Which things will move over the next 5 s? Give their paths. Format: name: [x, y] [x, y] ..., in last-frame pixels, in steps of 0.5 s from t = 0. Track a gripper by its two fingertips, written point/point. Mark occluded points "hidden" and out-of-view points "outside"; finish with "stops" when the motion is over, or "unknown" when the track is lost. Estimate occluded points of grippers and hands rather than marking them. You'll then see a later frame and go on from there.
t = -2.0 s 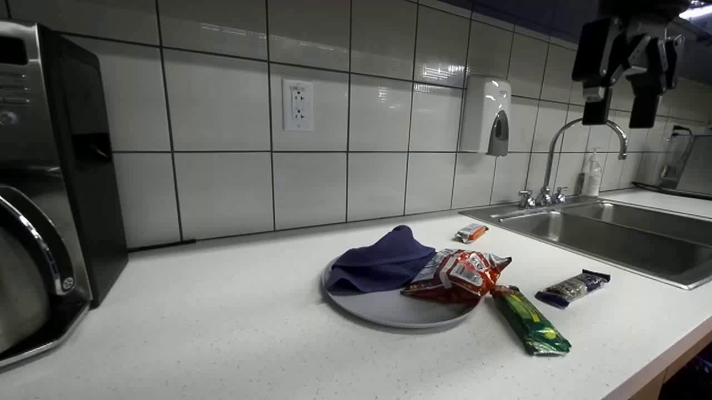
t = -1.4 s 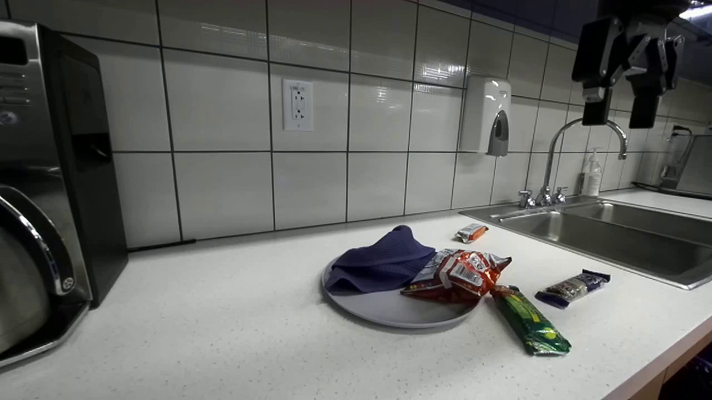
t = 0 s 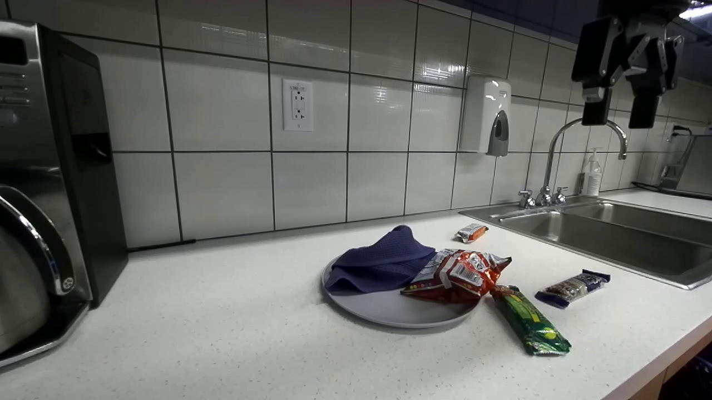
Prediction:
gripper: [636, 128]/[597, 126] [612, 126]/[575, 126] [572, 142]/[531, 147] [542, 164]/[495, 174] [523, 178]/[470, 187] [489, 185]/[434, 190] [452, 200]/[397, 203] [426, 218]/[373, 219] [417, 232]/[367, 233] [417, 247]/[368, 249] [418, 254]/[375, 256]

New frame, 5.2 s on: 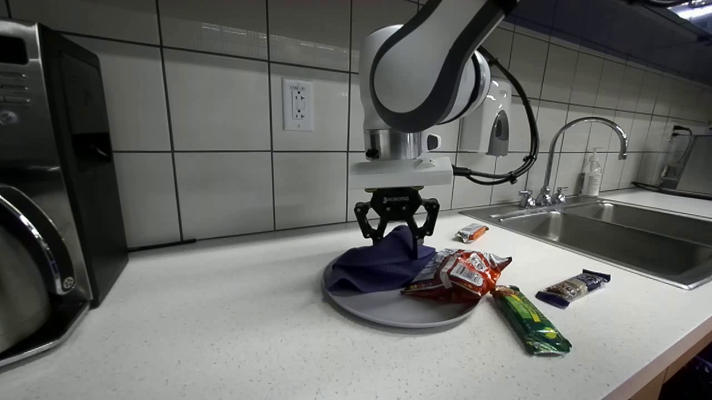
dark blue cloth: [380, 263] [370, 261] [360, 258] [346, 253] [309, 254] [273, 271] [263, 290] [266, 311] [260, 325] [251, 336] [247, 336]
gripper: [414, 256]/[383, 258] [404, 257]/[401, 258] [394, 252]/[392, 252] [364, 224]/[361, 224] [320, 203]/[317, 203] [281, 205]/[277, 206] [263, 220]/[259, 220] [270, 246]/[267, 246] [269, 263]/[266, 264] [271, 272]/[251, 277] [285, 246]/[231, 256]

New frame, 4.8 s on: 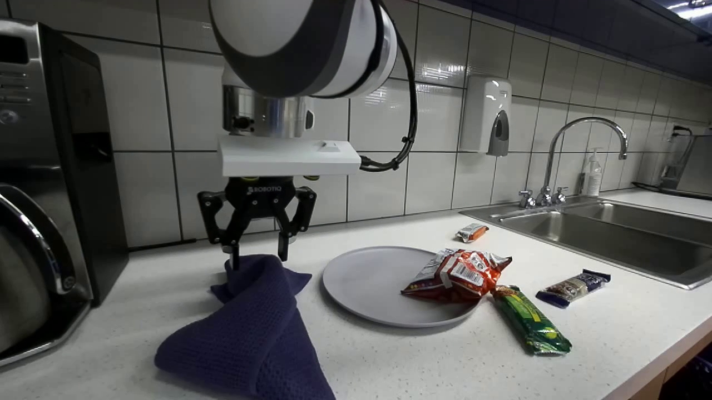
gripper: [279, 258]/[237, 267] [297, 231]/[237, 240] [339, 219]/[286, 227] [384, 218]/[334, 224] [421, 215]/[371, 220] [455, 223]/[402, 228] [487, 230]/[431, 233] [499, 240]/[441, 241] [502, 250]/[443, 250] [503, 257]/[445, 256] [489, 263]/[457, 262]

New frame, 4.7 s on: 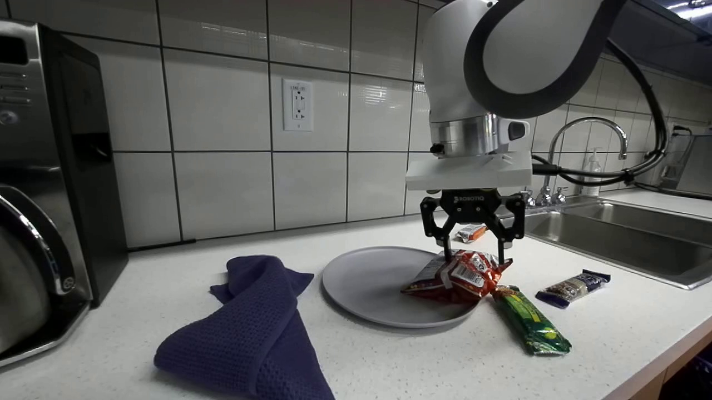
gripper: [499, 260]/[449, 259] [480, 263]/[464, 263] [471, 263]/[470, 263] [474, 262]/[459, 261] [490, 258]/[442, 255] [497, 254]/[440, 251] [498, 254]/[441, 251] [494, 256]/[437, 253] [487, 262]/[431, 260] [480, 263]/[426, 261] [470, 268]/[432, 267]

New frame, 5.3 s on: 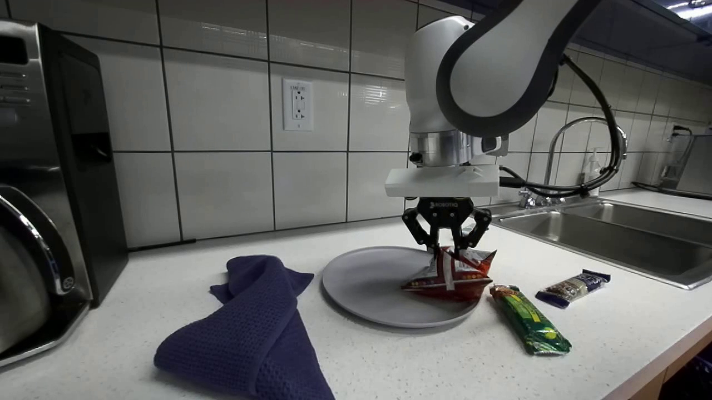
red chip bag: [452, 276] [451, 272] [448, 268] [446, 265] [444, 261] [441, 255] [438, 249] [439, 249] [436, 251] [436, 246] [436, 241]
gripper: [457, 267]/[438, 266] [449, 262]/[437, 262] [442, 258]/[437, 257] [439, 255]/[437, 255] [435, 251]/[433, 251] [431, 242]/[430, 242] [430, 237]/[429, 237] [430, 237]/[429, 237] [428, 239]/[427, 239] [428, 236]/[427, 236] [427, 229]/[426, 229]

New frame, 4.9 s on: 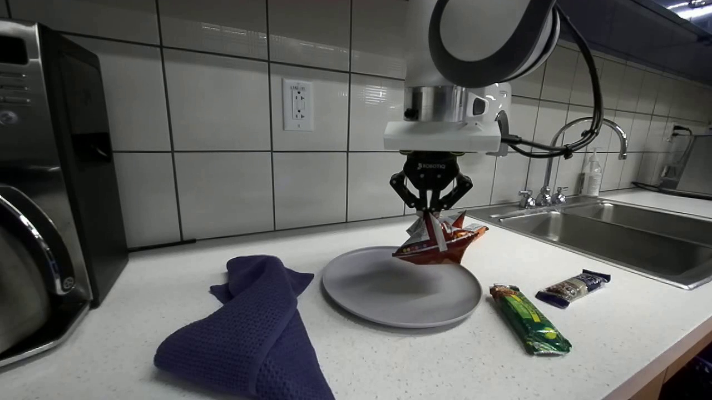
red chip bag: [436, 241] [438, 240] [438, 241] [438, 241] [437, 242] [434, 255] [427, 273] [418, 296] [413, 314] [416, 333] [419, 345]
gripper: [427, 229]/[426, 229] [428, 230]/[427, 229] [430, 228]/[428, 228] [427, 224]/[425, 224] [424, 228]/[422, 228] [421, 240]/[419, 241] [410, 257]/[408, 257] [400, 278]/[398, 279] [394, 290]/[392, 290] [398, 313]/[396, 314] [402, 333]/[400, 334]

